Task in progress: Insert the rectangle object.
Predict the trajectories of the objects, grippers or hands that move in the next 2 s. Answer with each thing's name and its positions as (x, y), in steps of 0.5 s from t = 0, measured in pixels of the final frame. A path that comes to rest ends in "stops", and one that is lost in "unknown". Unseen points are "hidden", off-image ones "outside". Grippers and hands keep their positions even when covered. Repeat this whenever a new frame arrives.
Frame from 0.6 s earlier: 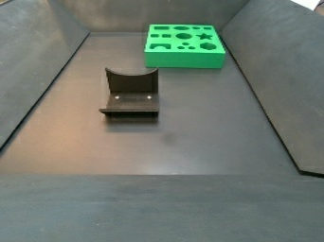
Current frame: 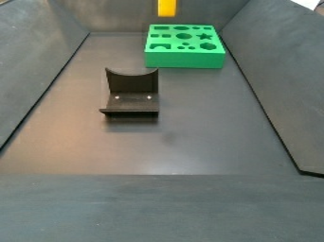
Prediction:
yellow rectangular block: (167, 7) (159, 13) stops

